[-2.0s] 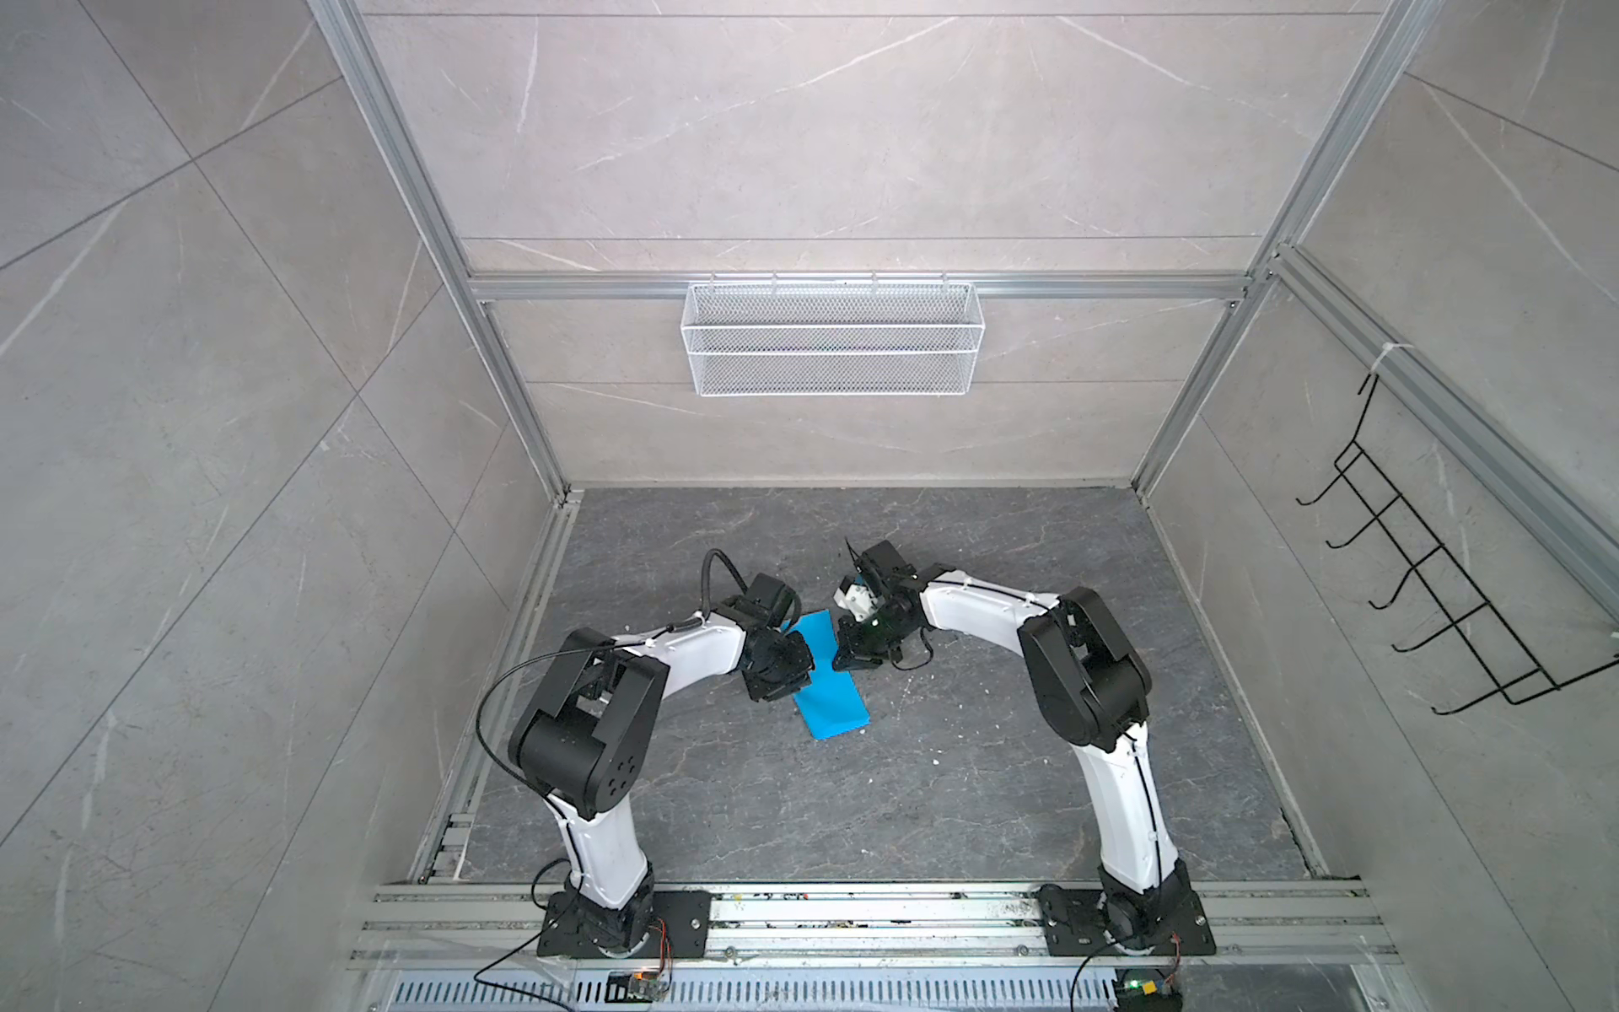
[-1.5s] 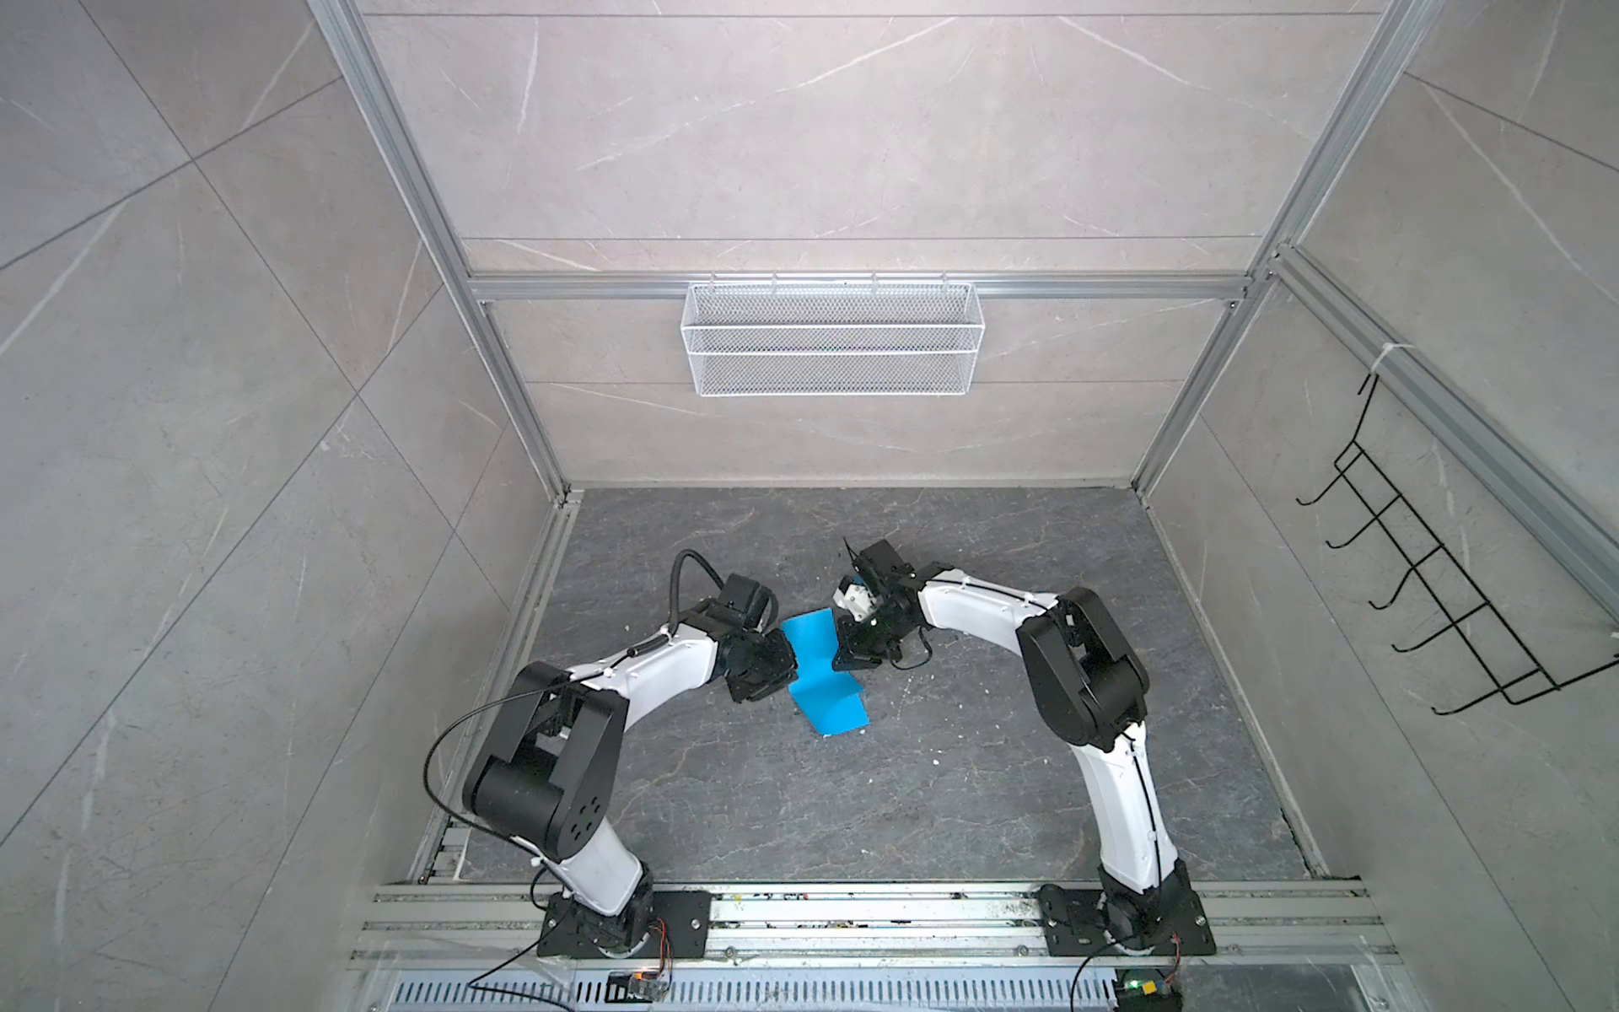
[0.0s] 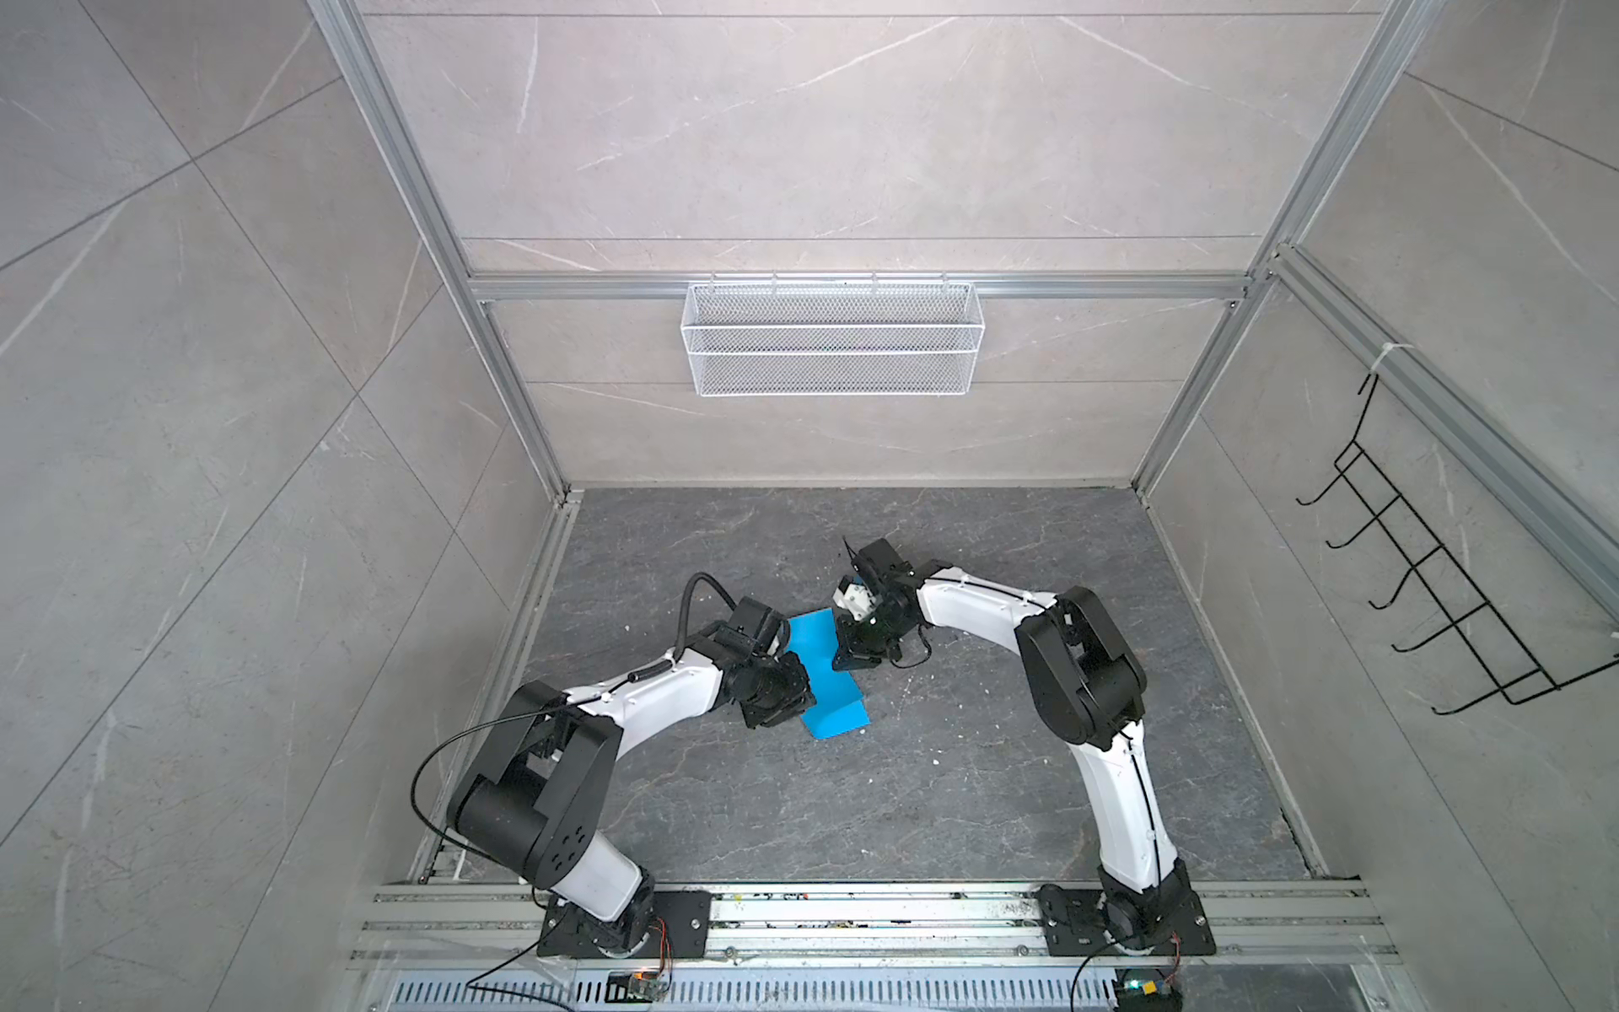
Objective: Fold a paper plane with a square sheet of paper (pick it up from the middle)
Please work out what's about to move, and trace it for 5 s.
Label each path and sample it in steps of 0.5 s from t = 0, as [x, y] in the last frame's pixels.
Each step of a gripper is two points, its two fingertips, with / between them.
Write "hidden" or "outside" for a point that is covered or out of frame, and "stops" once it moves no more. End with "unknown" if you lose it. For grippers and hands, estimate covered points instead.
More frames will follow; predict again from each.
robot's left gripper: [807, 706]/[817, 699] [810, 722]/[821, 715] [798, 735]/[809, 728] [801, 656]/[810, 651] [795, 661]/[805, 658] [786, 665]/[794, 661] [785, 650]/[793, 647] [787, 646]/[795, 643] [773, 645]/[781, 641] stops

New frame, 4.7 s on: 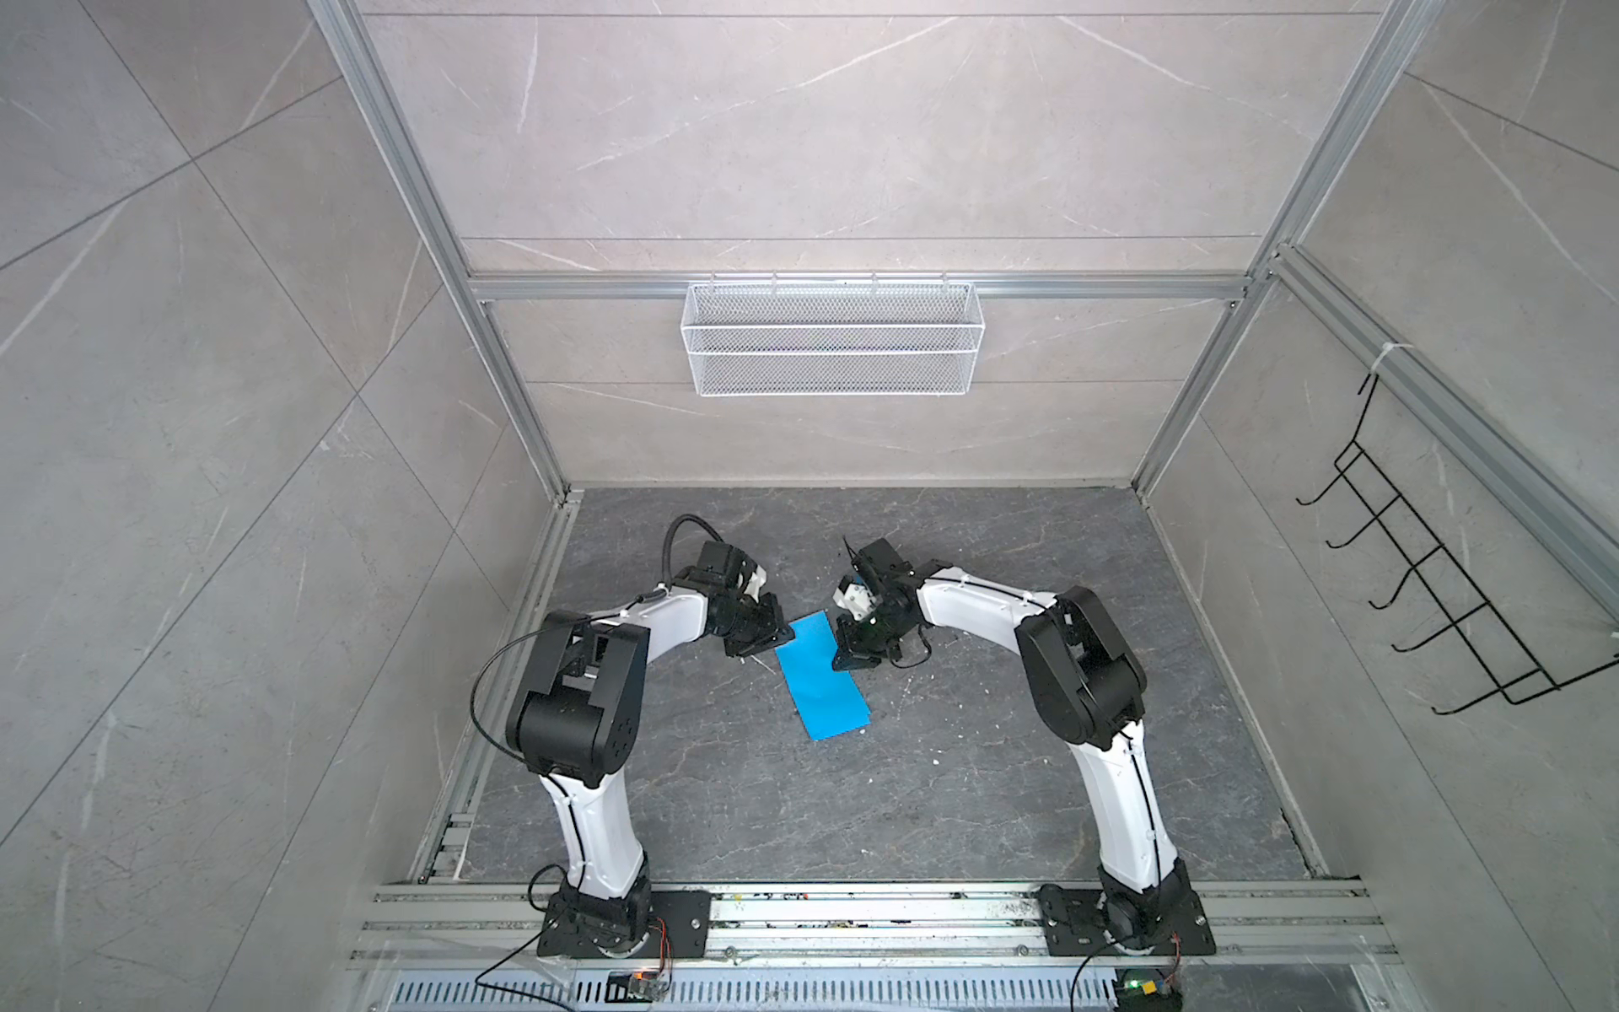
blue folded paper sheet: [820, 678] [820, 678] [820, 678] [822, 678] [823, 684] [829, 709] [831, 713] stops
robot's left gripper: [789, 634]/[795, 631] [773, 635]/[780, 631] [745, 635]/[753, 630] [785, 642]/[794, 636] [794, 646]/[801, 641] [790, 679]/[799, 673] [791, 689]/[799, 682] [789, 689]/[798, 682] [805, 691]/[814, 685] [815, 706]/[819, 704] [814, 715]/[817, 713]
robot's right gripper: [836, 669]/[837, 669] [837, 669]/[837, 669] [835, 669]/[836, 669] [830, 665]/[831, 665] [830, 661]/[835, 660] [828, 697]/[838, 697] [807, 726]/[809, 727] [808, 734]/[810, 734] stops

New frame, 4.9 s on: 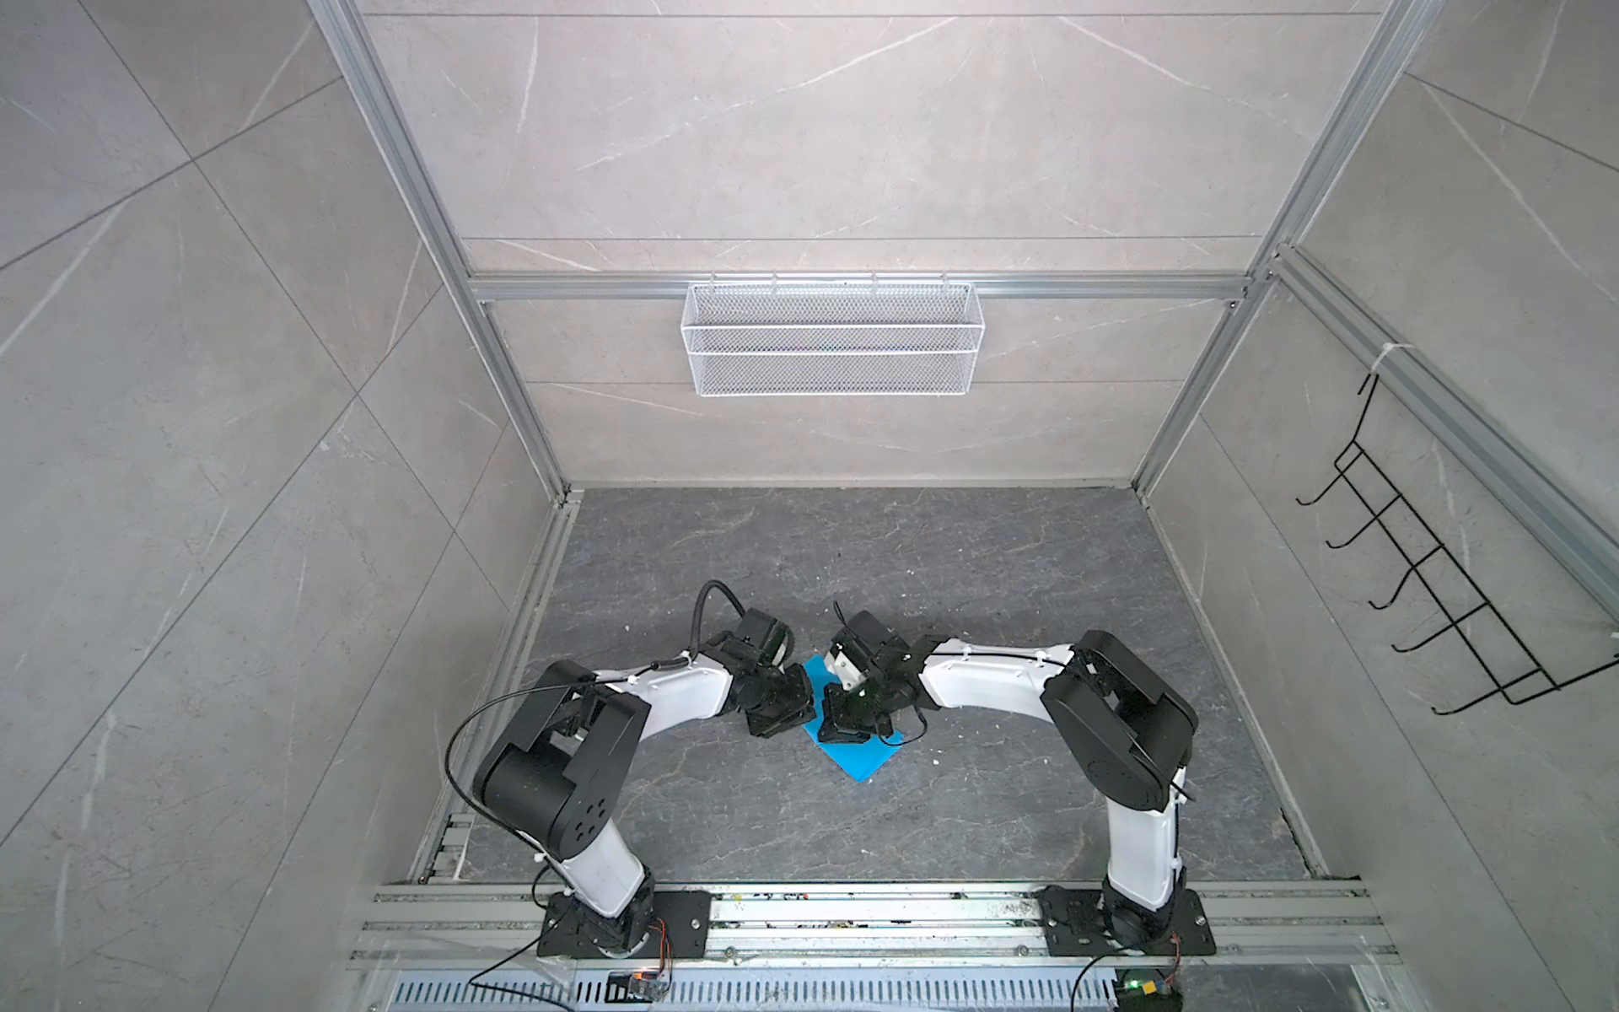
robot's left gripper: [814, 714]/[817, 713] [814, 715]/[817, 713] [813, 715]/[816, 713] [813, 714]/[815, 713] [813, 714]/[815, 713] [814, 711]/[820, 708] [814, 708]/[821, 705] [807, 723]/[813, 722] [797, 714]/[802, 713] [787, 703]/[790, 703] [753, 679]/[757, 678]
robot's right gripper: [820, 738]/[822, 738] [820, 742]/[822, 743] [834, 761]/[836, 761] [846, 777]/[848, 777] [854, 778]/[856, 779] [820, 736]/[822, 736] stops

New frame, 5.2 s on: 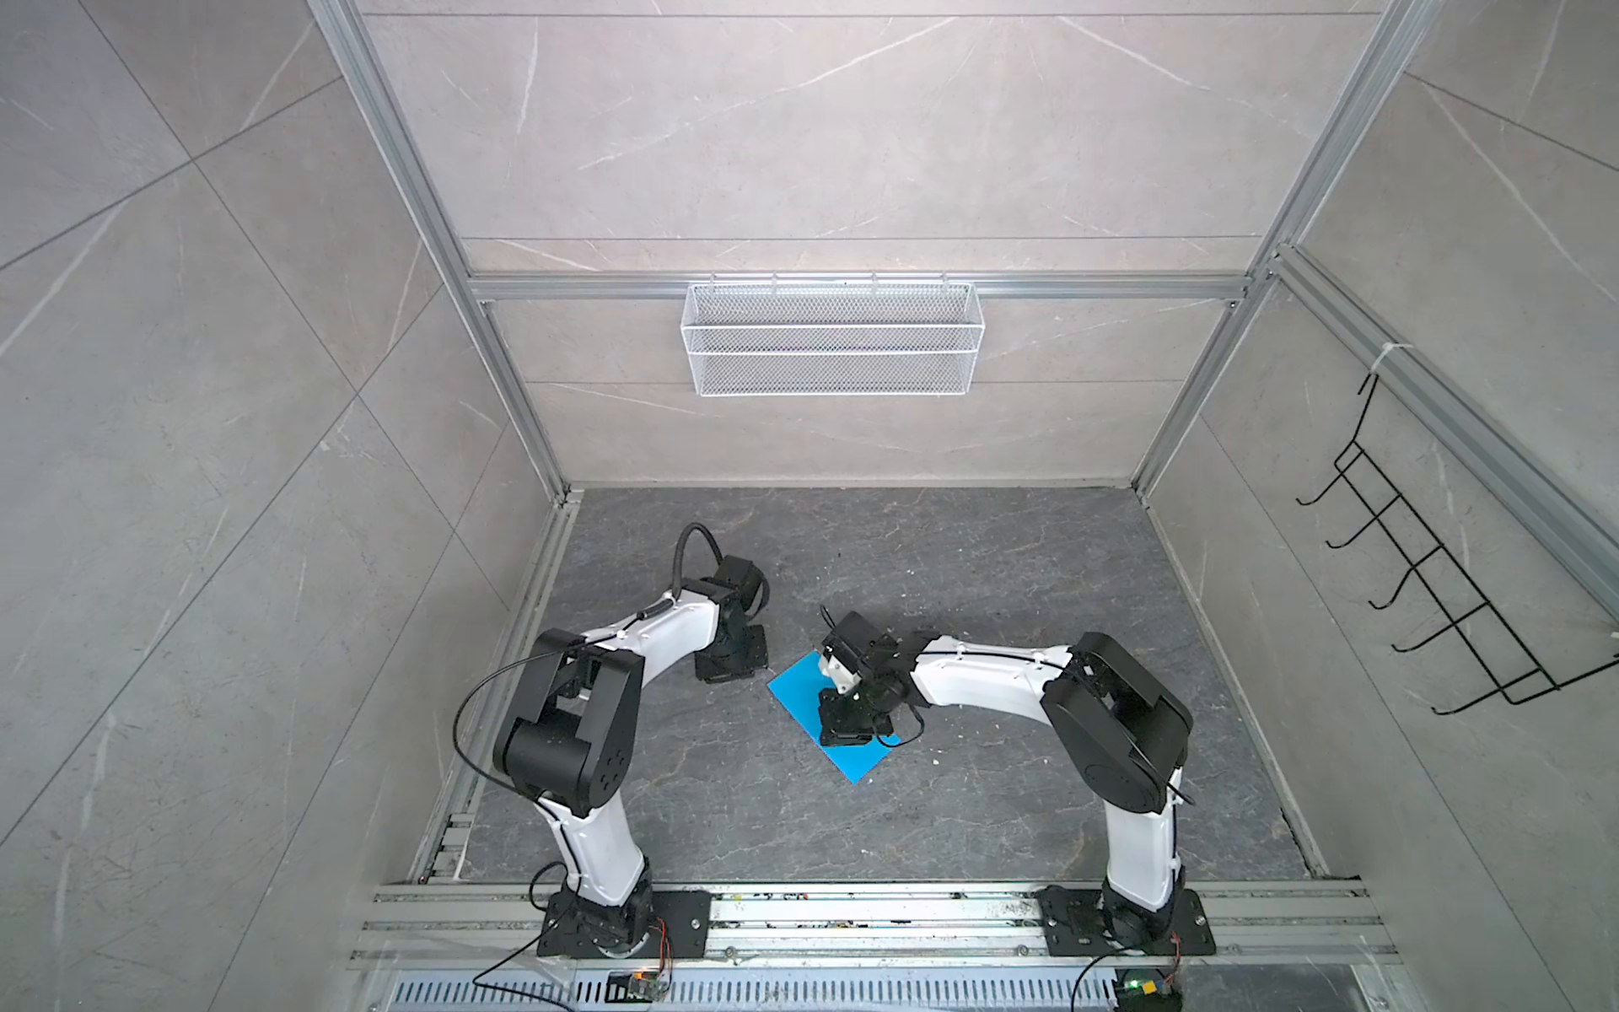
robot's left gripper: [743, 669]/[750, 668] [759, 714]/[784, 698] [787, 698]/[810, 682] [812, 665]/[832, 655] [808, 664]/[829, 653] [813, 667]/[833, 655] [826, 670]/[840, 661] [836, 685]/[845, 680] [835, 687]/[840, 684] stops
robot's right gripper: [822, 740]/[826, 740] [852, 683]/[878, 686] [878, 706]/[907, 710] [889, 729]/[911, 734] [885, 743]/[902, 751] [880, 739]/[888, 745] [889, 746]/[890, 746] [893, 746]/[894, 747] [872, 723]/[872, 723] [850, 711]/[850, 712] [851, 710]/[852, 710]

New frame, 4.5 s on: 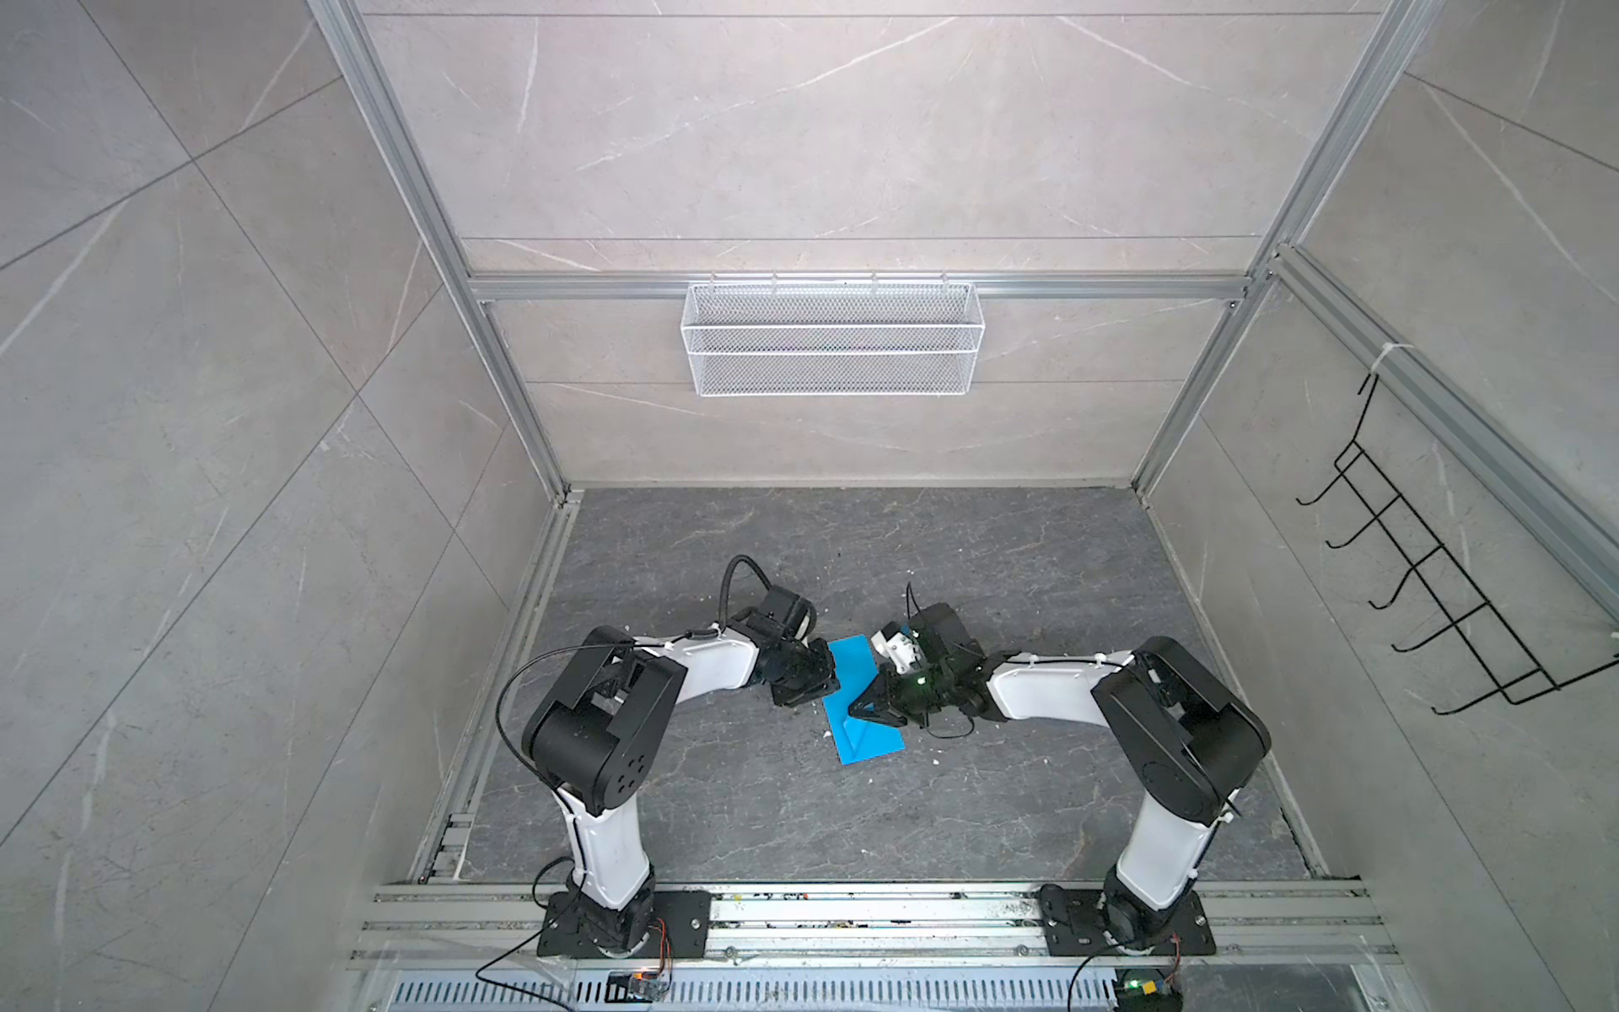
robot's left gripper: [836, 686]/[842, 683] [824, 688]/[832, 684] [827, 687]/[831, 685] [828, 687]/[832, 685] [828, 687]/[832, 685] [828, 687]/[832, 685] [827, 686]/[832, 684] [799, 678]/[808, 674] [830, 687]/[834, 686] stops

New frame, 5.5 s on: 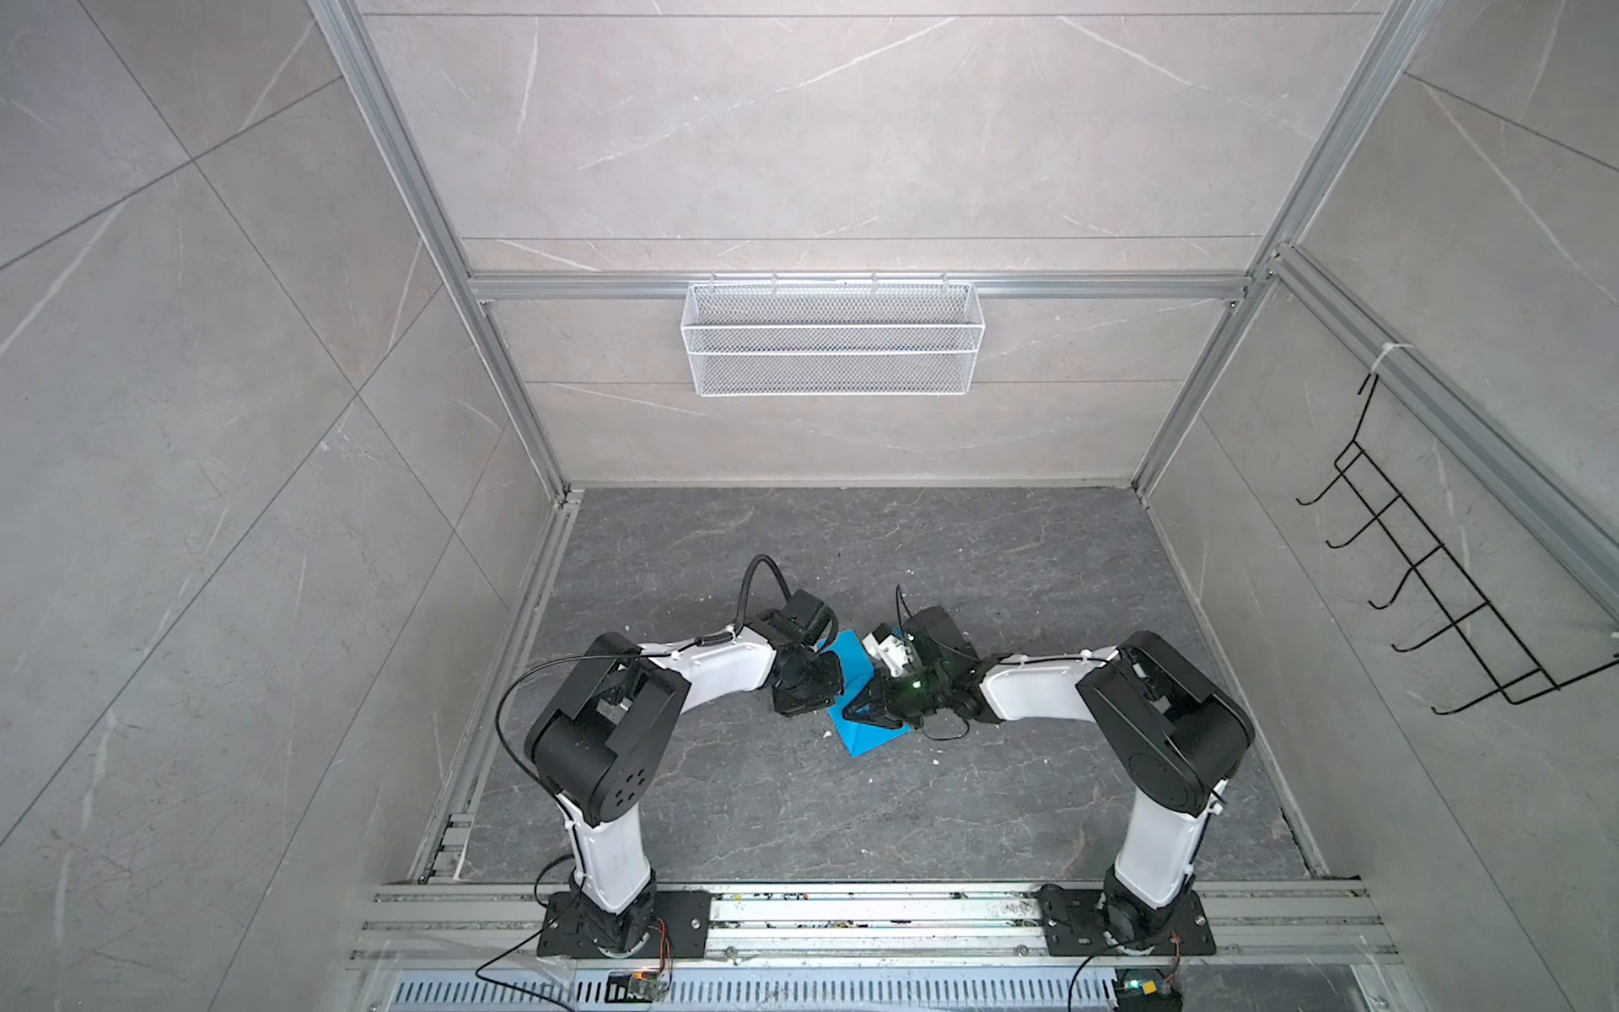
robot's right gripper: [844, 716]/[845, 716] [851, 741]/[852, 741] [851, 744]/[852, 745] [853, 747]/[854, 747] [851, 717]/[852, 718] [860, 720]/[861, 721] [858, 705]/[859, 705] [861, 699]/[862, 699] [865, 695]/[866, 695] [865, 688]/[866, 688] [884, 672]/[885, 672]

